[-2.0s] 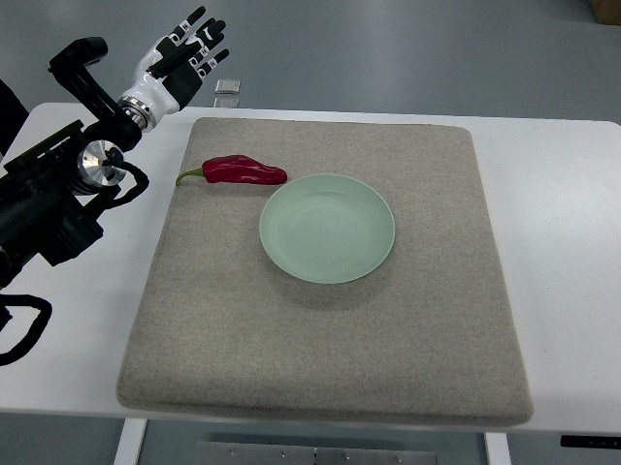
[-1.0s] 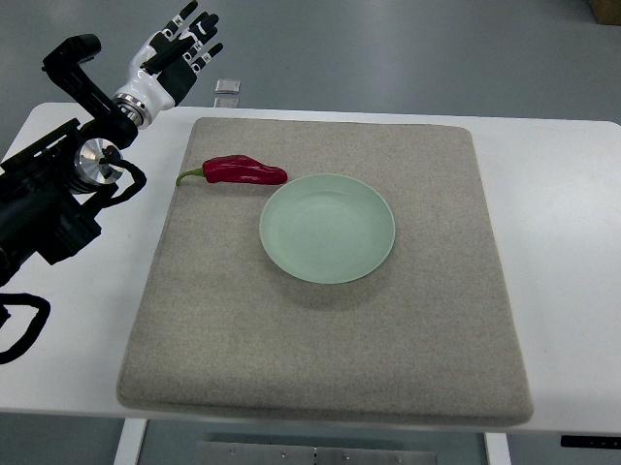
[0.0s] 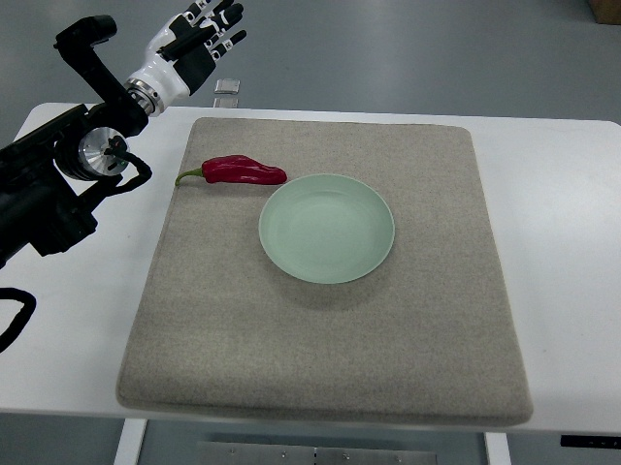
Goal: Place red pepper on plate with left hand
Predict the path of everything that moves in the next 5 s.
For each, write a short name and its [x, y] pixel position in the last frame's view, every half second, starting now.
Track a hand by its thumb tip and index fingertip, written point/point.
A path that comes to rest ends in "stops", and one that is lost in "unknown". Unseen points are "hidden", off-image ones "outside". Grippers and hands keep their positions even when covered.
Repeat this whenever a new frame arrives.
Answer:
black and white robot hand: [241, 8]/[213, 0] [291, 60]/[278, 11] [301, 80]/[290, 29] [282, 103]/[282, 48] [242, 153]/[267, 84] [211, 177]/[251, 118] [222, 197]/[265, 143] [229, 207]/[272, 154] [229, 201]/[267, 156] [230, 196]/[262, 162] [233, 191]/[256, 171]

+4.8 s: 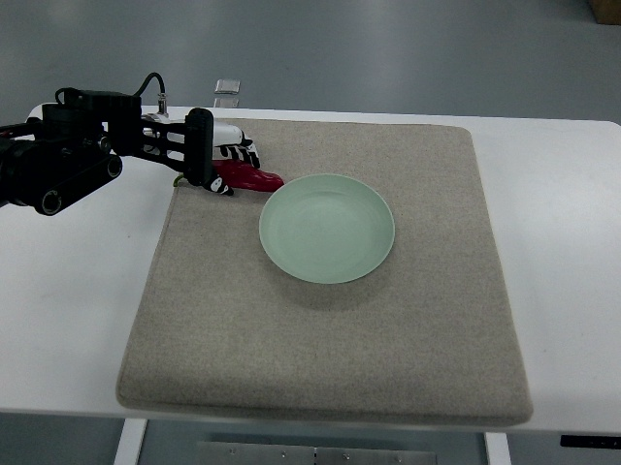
red pepper: [238, 175] [232, 182] [249, 169] [269, 164] [298, 191] [327, 219] [322, 232] stops
black and white robot hand: [232, 193]/[258, 168] [234, 189]/[252, 176] [251, 175]/[269, 162] [271, 171]/[290, 157] [299, 199]/[320, 186] [326, 227]/[349, 215] [308, 214]/[336, 194] [278, 168]/[303, 130] [265, 102]/[266, 26] [227, 47]/[188, 8] [208, 37]/[183, 23]

